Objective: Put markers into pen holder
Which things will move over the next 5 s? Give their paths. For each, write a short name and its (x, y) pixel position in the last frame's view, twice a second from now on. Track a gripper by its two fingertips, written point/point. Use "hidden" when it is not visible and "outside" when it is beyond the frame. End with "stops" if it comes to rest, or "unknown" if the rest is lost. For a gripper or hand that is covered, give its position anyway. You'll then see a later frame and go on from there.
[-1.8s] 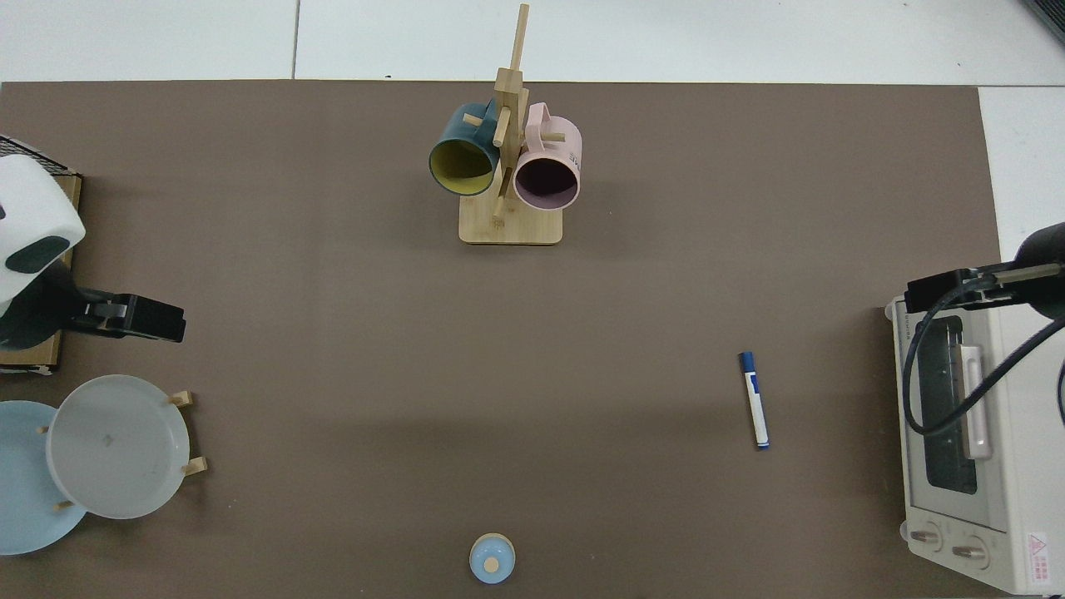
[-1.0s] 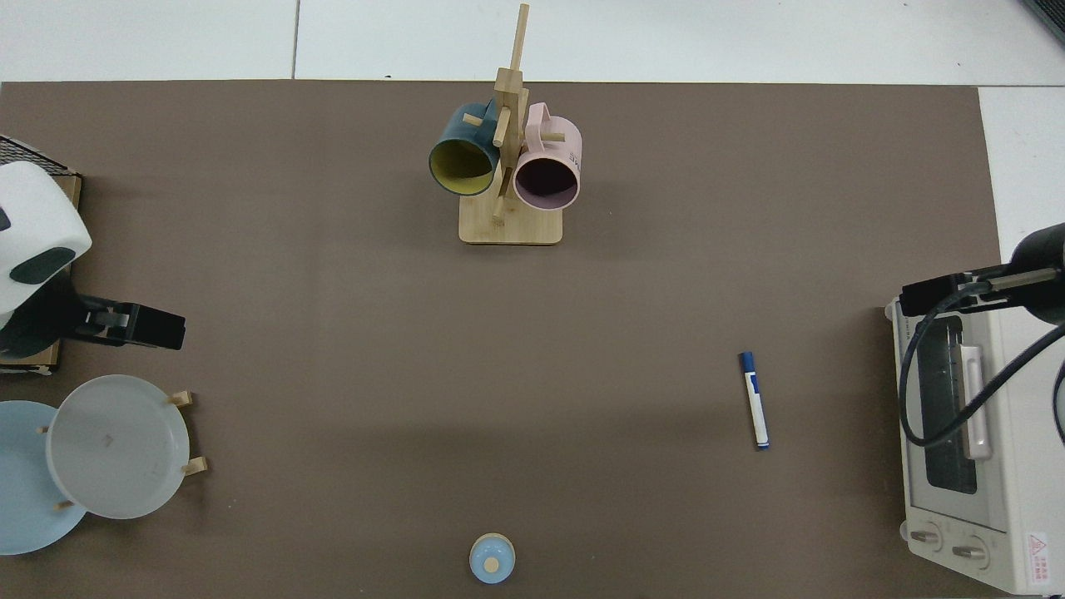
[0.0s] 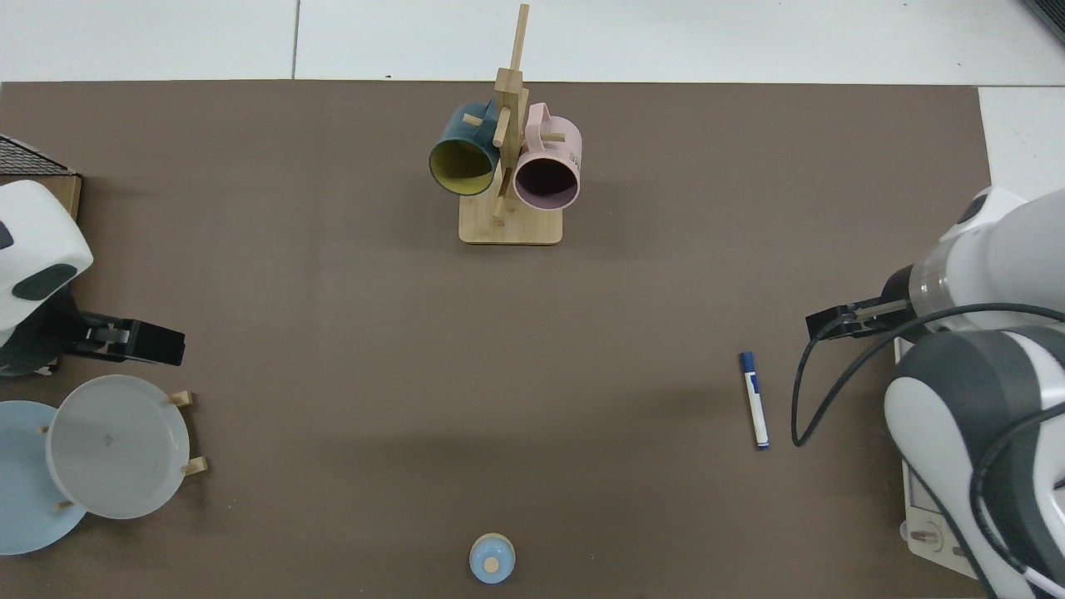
white marker with blue cap: (756, 399) (756, 399) (756, 399) (756, 399) (755, 399) (754, 397) (748, 392) (696, 376) (610, 361) (542, 343) (482, 341)
robot's left gripper: (176, 355)/(81, 346) (215, 356)/(122, 340) (210, 384)/(117, 368) (229, 404)/(138, 383) (266, 419)/(179, 389) (296, 428)/(210, 392) (330, 412)/(247, 372) (406, 417)/(343, 360) (385, 410)/(337, 340) (353, 431)/(299, 356) (397, 443)/(345, 366)
robot's right gripper: (894, 321)/(816, 333) (804, 350)/(740, 359) (792, 366)/(732, 374) (788, 376)/(729, 381) (779, 378)/(730, 381) (763, 377)/(742, 378) (754, 371)/(743, 369) (706, 358)/(697, 353) (615, 346)/(607, 338) (554, 335)/(549, 323) (497, 338)/(494, 325)

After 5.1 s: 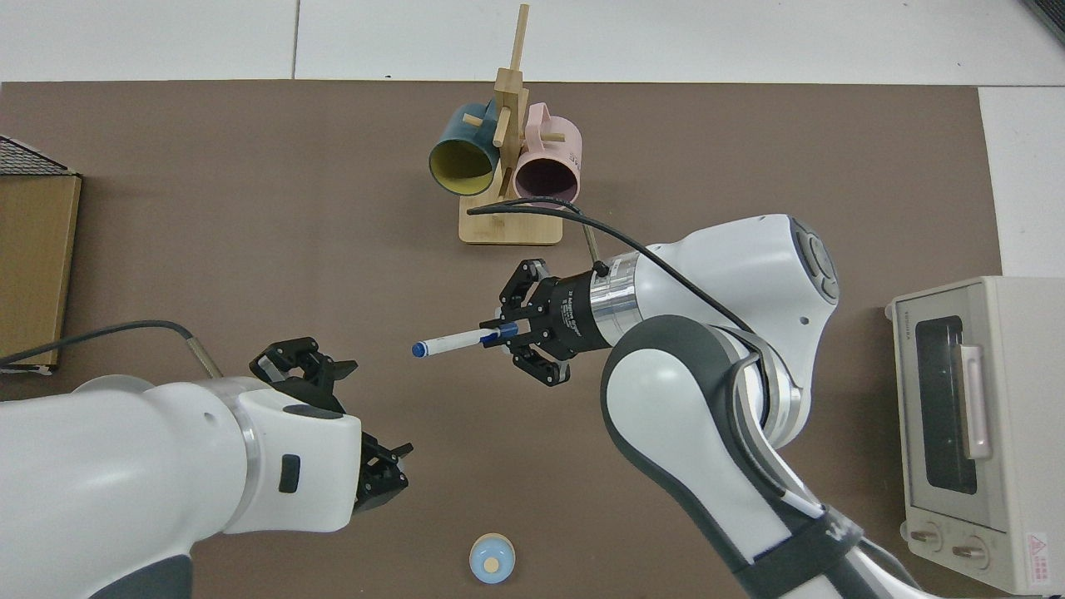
white marker with blue cap: (464, 341) (443, 349) (443, 349) (443, 348) (443, 348) (443, 348) (443, 346) (411, 345) (263, 346) (106, 341) hidden
robot's left gripper: (404, 447)/(353, 372) (420, 445)/(369, 374) (395, 425)/(356, 347) (410, 419)/(371, 341) (420, 405)/(383, 333) (418, 377)/(401, 343) (413, 366)/(405, 350) (394, 367)/(386, 352) (229, 376)/(219, 361) outside outside
robot's right gripper: (487, 343)/(485, 330) (467, 353)/(465, 340) (468, 352)/(465, 339) (468, 351)/(465, 338) (468, 351)/(465, 338) (468, 350)/(465, 337) (468, 350)/(465, 337) (479, 375)/(466, 308) (513, 380)/(485, 310) (652, 362)/(593, 317) (831, 303)/(751, 292)

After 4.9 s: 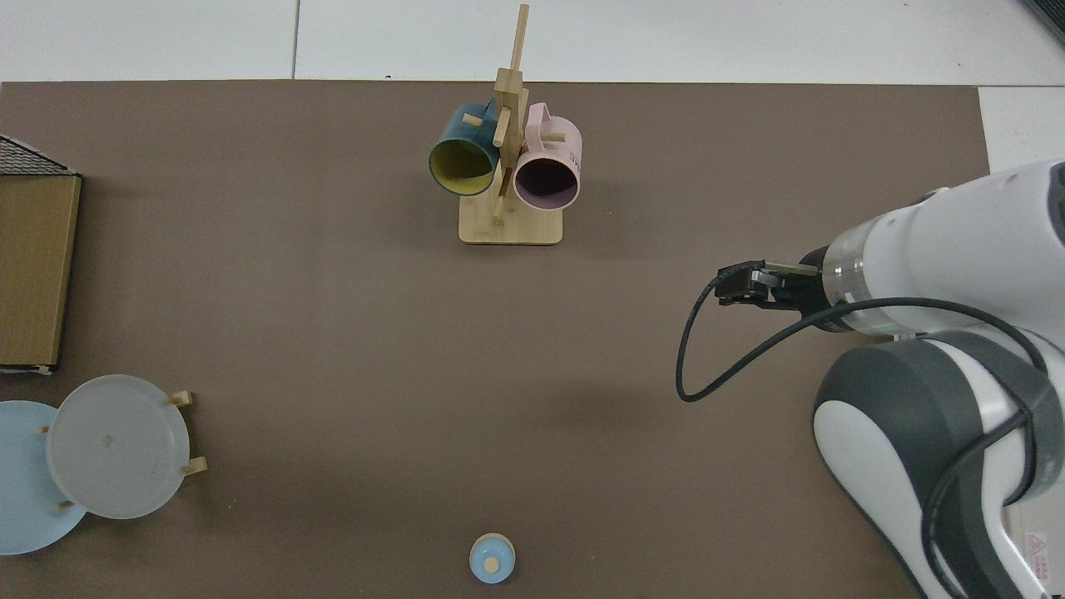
robot's left gripper: outside outside outside outside outside outside outside (65, 311)/(42, 230) (242, 316)/(179, 258) (249, 300)/(164, 258) (174, 321)/(75, 305)
robot's right gripper: (798, 316)/(722, 298) (923, 288)/(835, 294) (956, 299)/(867, 307) (987, 299)/(892, 308) (976, 323)/(886, 329) (1002, 323)/(913, 326) (1003, 323)/(914, 326) (1004, 323)/(915, 326) (1007, 323)/(918, 325) (1004, 323)/(915, 326) (1014, 323)/(925, 325)

